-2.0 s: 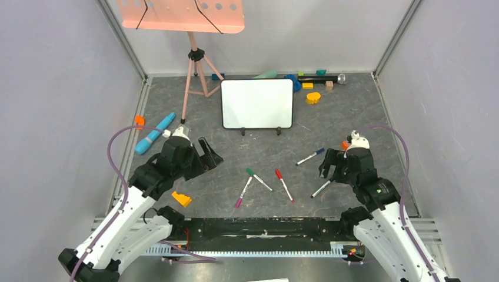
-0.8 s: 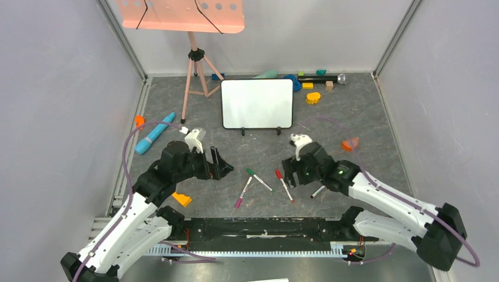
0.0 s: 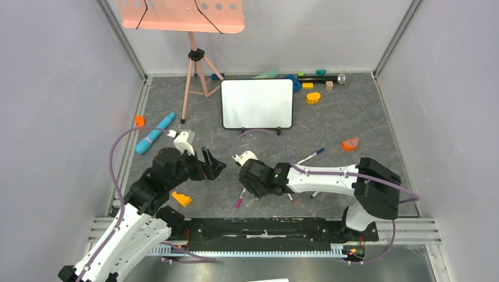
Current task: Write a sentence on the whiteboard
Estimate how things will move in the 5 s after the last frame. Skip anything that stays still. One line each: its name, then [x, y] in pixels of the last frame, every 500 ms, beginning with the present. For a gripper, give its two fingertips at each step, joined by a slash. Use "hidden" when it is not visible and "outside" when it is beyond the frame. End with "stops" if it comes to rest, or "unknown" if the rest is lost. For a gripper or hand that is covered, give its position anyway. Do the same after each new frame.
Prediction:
white marker with green tip: hidden [260, 180] [260, 180] [260, 175] [251, 171] [247, 169] [248, 166] [251, 152] [251, 148] [253, 150] [263, 156]
green marker cap: hidden [250, 171] [250, 171] [250, 165] [241, 160] [235, 159] [234, 156] [236, 146] [237, 143] [238, 144] [233, 140]
robot's left gripper: [206, 164]/[224, 164] [207, 164]/[225, 165] [209, 167]/[227, 167] [213, 167]/[231, 166] [231, 159]/[241, 152] [236, 157]/[242, 150] [239, 156]/[240, 155] [242, 142]/[242, 140] [241, 139]/[241, 137] [243, 141]/[243, 139] [240, 135]/[240, 133]
robot's right gripper: [255, 191]/[265, 182] [268, 186]/[272, 183] [267, 188]/[271, 185] [268, 184]/[268, 184] [257, 179]/[257, 179] [252, 175]/[252, 175] [244, 178]/[254, 168] [248, 153]/[258, 151] [246, 147]/[247, 148] [248, 150]/[249, 150] [256, 151]/[256, 151]

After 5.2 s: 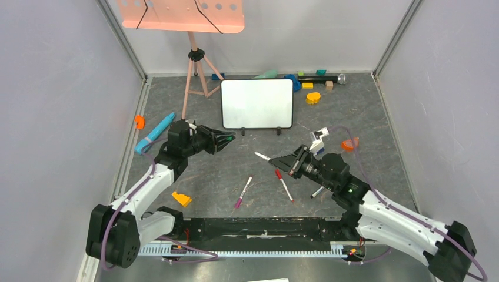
white marker with green tip: [268, 159] [284, 162] [290, 160] [294, 155] [304, 131] [315, 107] [317, 99] [308, 94] [306, 97] [304, 101] [306, 106]
green marker cap: [230, 138] [217, 153] [210, 164] [214, 163] stops
robot's left gripper: [233, 136]/[233, 134] [218, 153]/[218, 151] [209, 169]/[210, 167] [201, 170]/[216, 156] [208, 140]/[225, 135] [208, 120]/[220, 115] [217, 110]/[226, 108] [220, 105]/[227, 103] [225, 103]/[229, 102] [227, 110]/[229, 110] [230, 113]/[231, 113]
robot's right gripper: [269, 161]/[270, 161] [284, 167]/[285, 167] [287, 155]/[288, 155] [290, 157]/[291, 157] [301, 130]/[302, 130] [313, 105]/[314, 106] [310, 98]/[311, 99] [303, 90]/[304, 90] [294, 96]/[295, 97] [293, 101]/[294, 102] [295, 105]/[296, 106]

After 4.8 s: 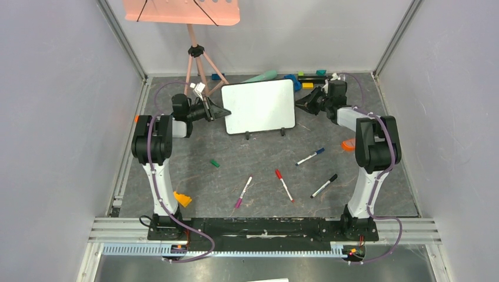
white marker with green tip: [305, 104] [309, 111] [316, 124] [319, 134] [317, 139] [322, 136] [331, 129] [334, 129] [329, 123] [316, 116] [311, 114]
small black-framed whiteboard: [259, 107] [262, 113] [267, 127] [270, 139] [266, 146] stops
robot's left gripper: [230, 113]/[231, 113] [233, 118]/[234, 118] [237, 131]/[238, 132] [241, 147]/[242, 147] [241, 150]/[247, 153] [234, 138]/[242, 142] [221, 136]/[233, 142] [219, 139]/[232, 144] [216, 130]/[230, 134] [214, 130]/[227, 130] [205, 136]/[218, 130]
robot's right gripper: [295, 104]/[295, 104] [298, 110]/[298, 111] [303, 125]/[304, 125] [308, 134]/[309, 135] [307, 138]/[308, 139] [318, 137]/[319, 137] [327, 128]/[328, 129] [331, 130]/[332, 130] [326, 122]/[327, 122] [314, 115]/[315, 116] [308, 115]/[310, 115]

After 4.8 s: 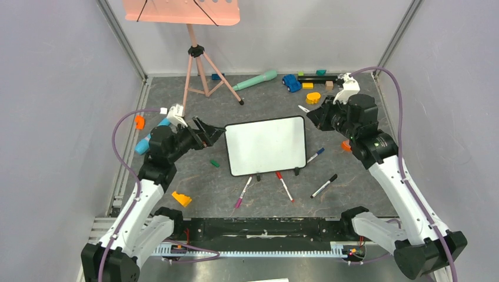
robot's left gripper: [210, 132]/[223, 128] [202, 138]/[216, 134] [210, 140]/[221, 134] [214, 153]/[220, 150] [213, 160]/[216, 152] [211, 156]/[212, 154] [222, 145]/[225, 143] [221, 142]/[230, 140] [230, 147]/[234, 151] [235, 141]/[237, 146] [236, 142]/[236, 146]

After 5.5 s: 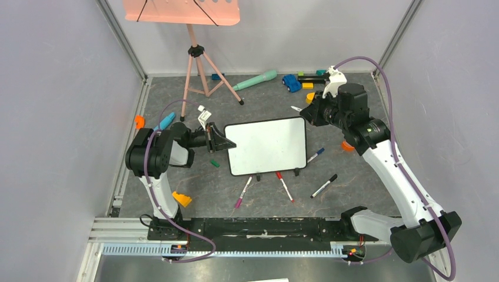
white marker with green tip: [304, 112] [304, 112] [305, 111] [305, 111] [303, 108] [302, 109] [301, 112] [297, 114] [289, 116] [270, 117] [253, 118]
small black-framed whiteboard: [266, 146] [267, 144] [267, 135] stops
robot's left gripper: [236, 144]/[236, 144] [237, 142]/[237, 142] [238, 132]/[238, 132] [238, 132]/[238, 132] [239, 131]/[239, 131] [238, 132]/[238, 132] stops
robot's right gripper: [302, 112]/[303, 112] [302, 112]/[303, 112] [305, 112]/[306, 112] [305, 112]/[306, 112] [301, 107]/[302, 107] [299, 104]/[300, 104] [300, 113]/[301, 113] [296, 114]/[297, 114] [287, 118]/[288, 117] [262, 120]/[263, 119] [251, 116]/[252, 116]

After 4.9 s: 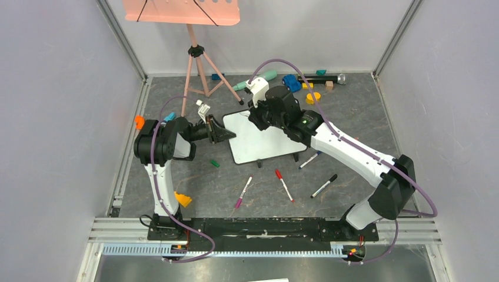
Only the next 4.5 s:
white marker with green tip: [253, 118] [254, 115] [257, 109] [263, 102] [268, 99] [271, 98] [275, 98] stops
small black-framed whiteboard: [265, 132] [264, 132] [263, 128] [263, 124] [266, 118] [270, 113] [268, 113] [266, 110] [264, 104] [263, 102]
robot's left gripper: [235, 132]/[236, 134] [235, 133]/[236, 135] [236, 136]/[236, 136] [236, 129]/[236, 129] [237, 118]/[237, 118] [244, 116]/[244, 116] [245, 122]/[245, 122] [244, 115]/[244, 115] [243, 113]/[243, 113] [242, 110]/[242, 110]
robot's right gripper: [251, 116]/[252, 115] [251, 116]/[252, 115] [252, 115]/[253, 114] [263, 99]/[264, 98] [266, 99]/[268, 98] [269, 97]/[271, 96] [274, 97]/[275, 96] stops

